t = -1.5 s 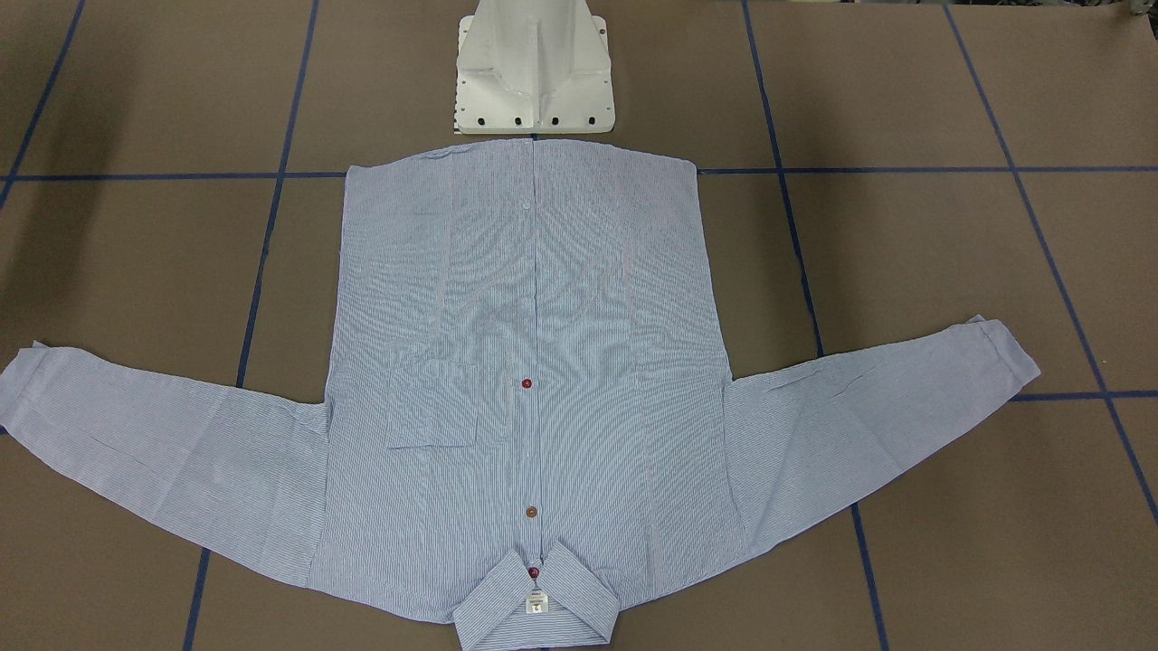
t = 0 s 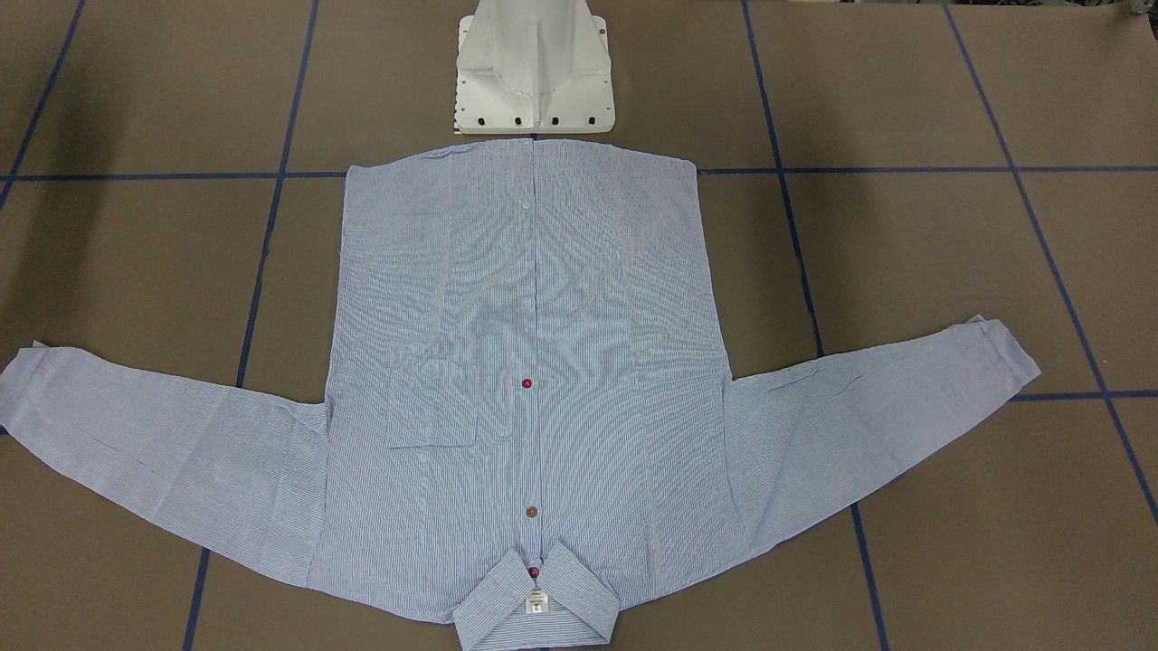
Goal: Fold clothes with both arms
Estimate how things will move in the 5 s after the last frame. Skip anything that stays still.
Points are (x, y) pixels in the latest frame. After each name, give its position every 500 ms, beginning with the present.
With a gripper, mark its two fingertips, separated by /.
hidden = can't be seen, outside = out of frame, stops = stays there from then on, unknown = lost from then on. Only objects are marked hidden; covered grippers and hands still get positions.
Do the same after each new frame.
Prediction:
light blue striped shirt: (518, 392) (518, 392) (518, 392) (518, 392) (518, 392) (518, 392) (518, 392) (519, 393) (522, 394) (534, 394) (561, 394)
robot's right gripper: outside outside outside (10, 353)/outside (26, 359)/outside (32, 361)/outside (39, 366)/(11, 364) (30, 366)/(30, 366) (38, 378)/(37, 378) (155, 433)/(155, 433) (398, 429)/(398, 430)

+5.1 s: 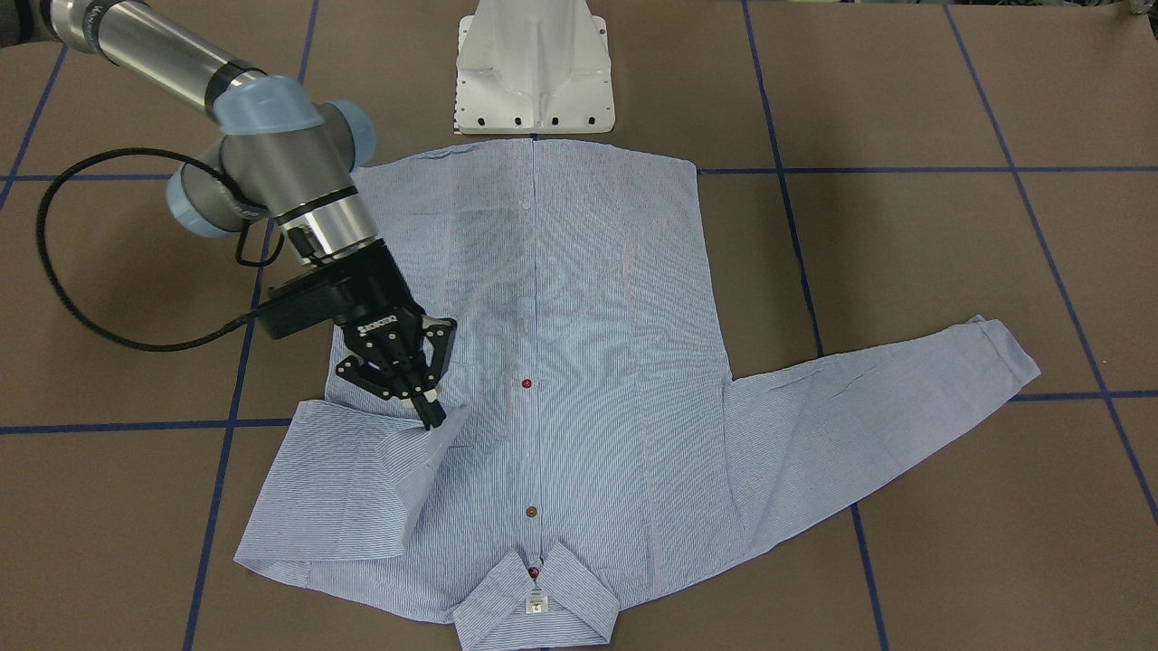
robot's left gripper: outside outside outside outside outside outside outside/(1148, 253) (1114, 334)/(1045, 313) (1059, 342)/(1007, 331) (1018, 339)/(986, 334) (1005, 339)/(981, 335)
robot's right gripper: (439, 425)/(438, 426) (537, 430)/(536, 430) (576, 435)/(575, 435) (616, 417)/(616, 417) (661, 395)/(632, 392) (662, 401)/(588, 389) (555, 412)/(464, 404) (317, 356)/(213, 369) (66, 333)/outside outside outside

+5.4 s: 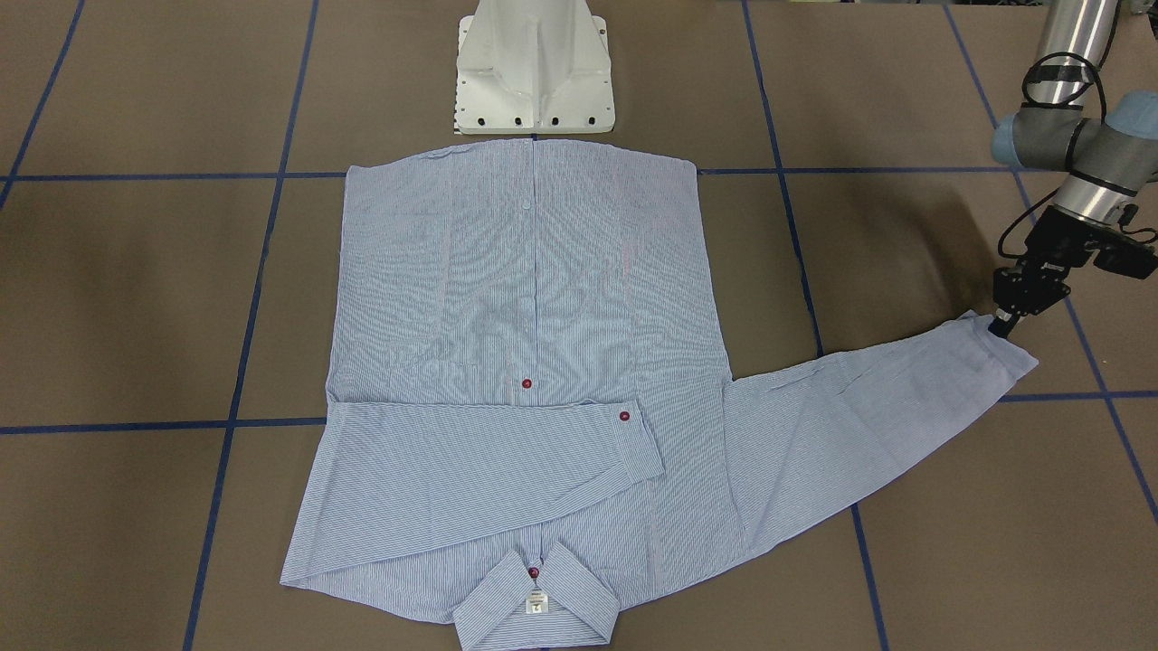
light blue striped shirt: (577, 392) (576, 392) (574, 392) (554, 390) (533, 388) stops
robot's left gripper: (994, 336)/(994, 335) (978, 329)/(978, 329) (931, 345)/(931, 344) (763, 351)/(762, 351) (550, 339)/(550, 339) (484, 333)/(484, 332) (449, 328)/(449, 328) (428, 327)/(402, 312) (516, 317)/(457, 280) (630, 264)/(571, 228) (698, 222)/(643, 195)
robot's right gripper: outside outside outside outside outside outside outside outside (42, 295)/outside (229, 224)/(154, 223) (311, 176)/(247, 173)

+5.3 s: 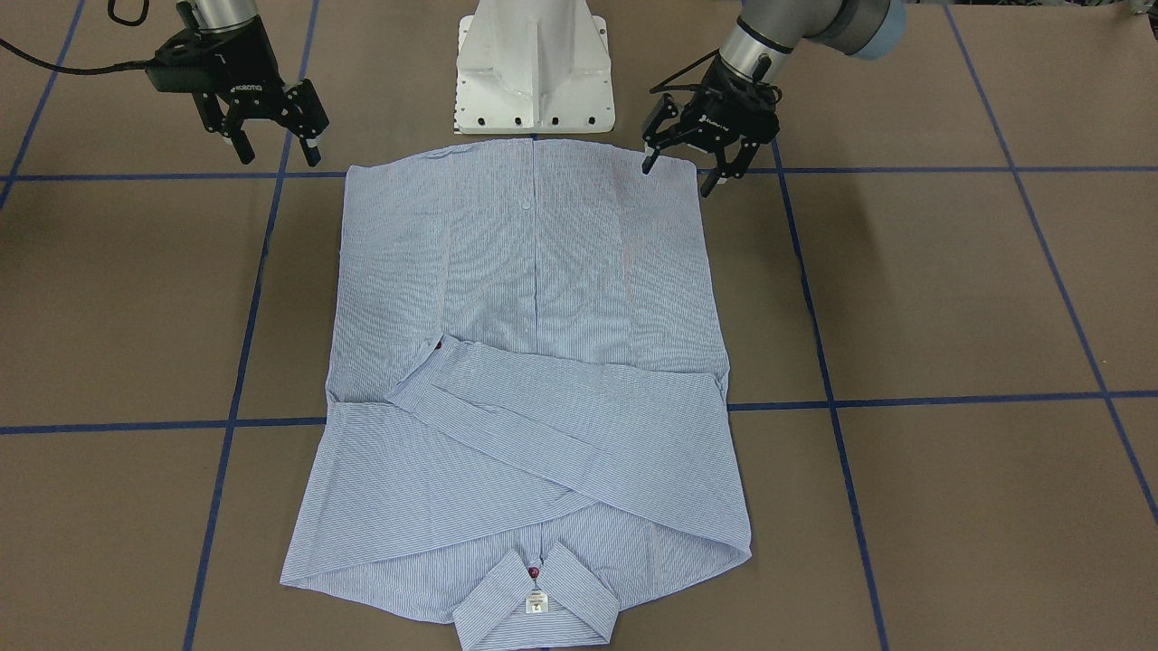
robot's left gripper: (700, 196)/(646, 174) (709, 178)/(656, 171) (705, 173)/(658, 168) (699, 170)/(658, 167) (696, 170)/(662, 167) (698, 172)/(666, 170) (688, 173)/(672, 172) (678, 171)/(678, 171) (673, 169)/(672, 169) stops
robot's right gripper: (314, 166)/(253, 164) (317, 162)/(257, 160) (320, 160)/(260, 159) (322, 159)/(262, 159) (324, 159)/(264, 158) (324, 159)/(264, 159) (324, 160)/(264, 160) (324, 162)/(264, 161) (336, 162)/(280, 162) (343, 170)/(307, 170) (341, 177)/(315, 177)

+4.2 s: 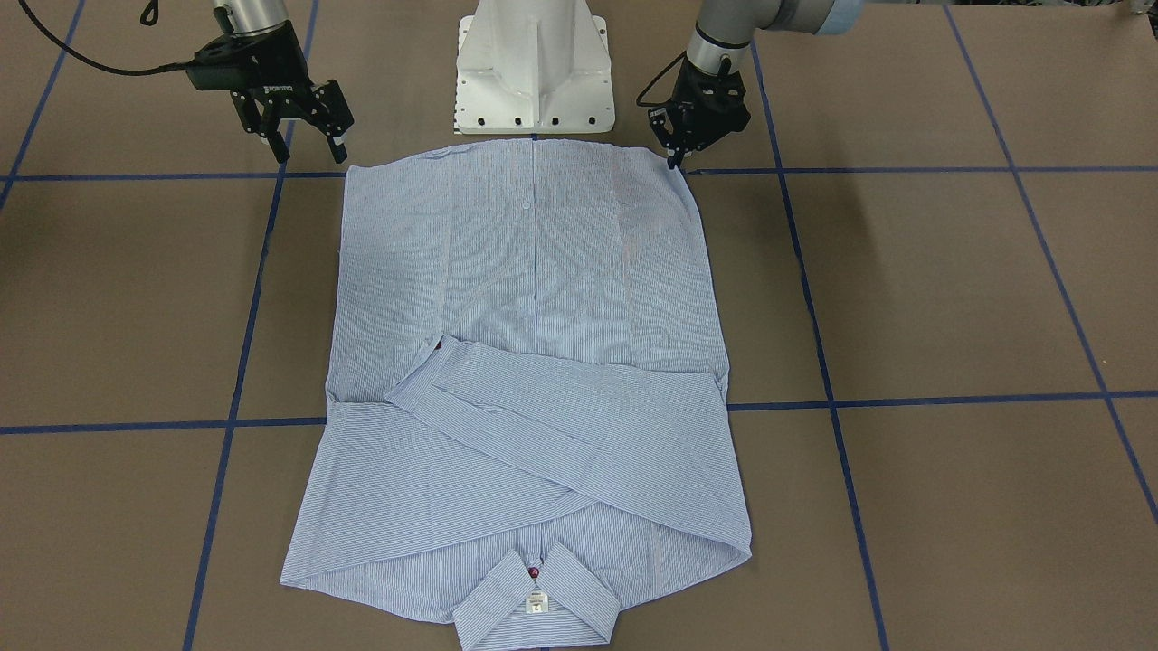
light blue striped shirt: (525, 387) (525, 387) (525, 387) (525, 387) (525, 387) (525, 387) (522, 385) (518, 375) (508, 294) (505, 292) (506, 325)
robot's left gripper: (672, 169)/(671, 169) (669, 166)/(669, 166) (669, 167)/(668, 167) (668, 165)/(667, 165) (669, 166)/(668, 165) (669, 166)/(668, 166) (668, 165)/(667, 165) (654, 128)/(653, 127) (670, 25)/(669, 24) (660, 98)/(659, 97) (686, 183)/(685, 183)
robot's right gripper: (341, 163)/(289, 163) (342, 173)/(312, 173) (344, 177)/(318, 177) (368, 179)/(341, 178) (361, 181)/(336, 179) (362, 179)/(345, 178) (358, 177)/(357, 177) (343, 136)/(342, 136) (309, 50)/(308, 50) (311, 86)/(311, 85) (293, 163)/(292, 163)

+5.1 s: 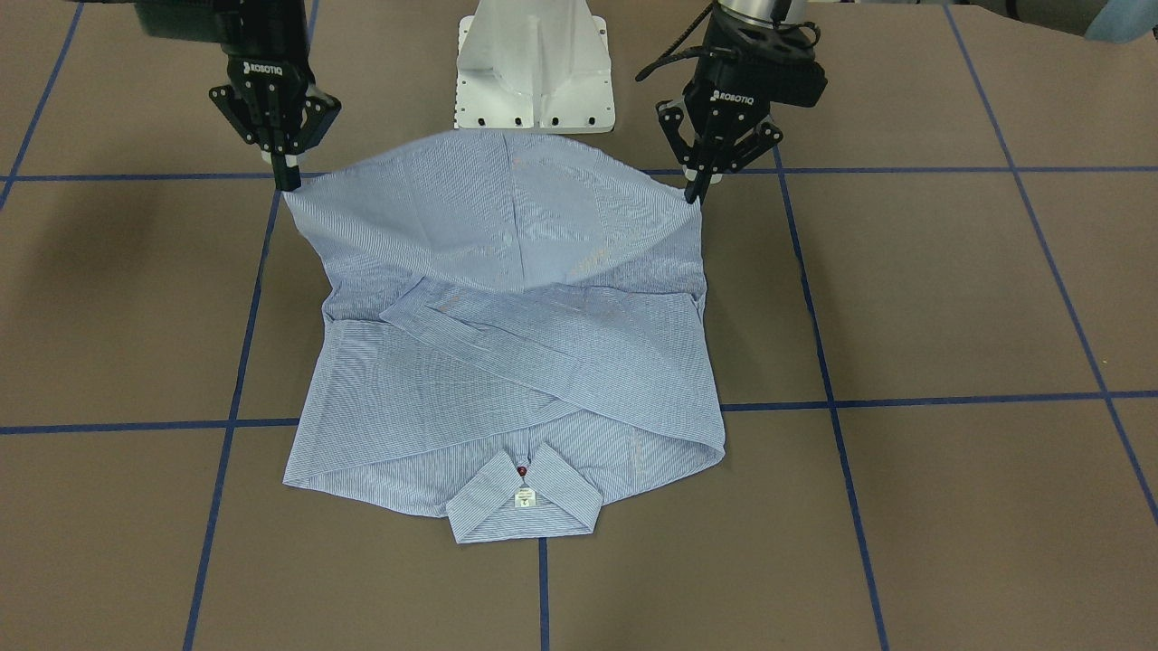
light blue striped shirt: (507, 333) (509, 359) (511, 385) (512, 398) stops
robot's left gripper: (693, 203)/(692, 202) (713, 334)/(712, 334) (726, 393)/(725, 393) (728, 449)/(727, 449) (726, 453)/(725, 453) (724, 453)/(723, 453) (727, 454)/(726, 453) (732, 451)/(715, 447) (755, 415)/(693, 389) (742, 336)/(682, 310) (724, 305)/(673, 287)
robot's right gripper: (290, 193)/(289, 193) (266, 316)/(264, 315) (284, 392)/(283, 392) (301, 450)/(300, 450) (297, 458)/(296, 458) (299, 459)/(298, 459) (289, 465)/(288, 465) (302, 471)/(272, 464) (313, 435)/(236, 425) (303, 418)/(226, 409) (305, 417)/(228, 408)

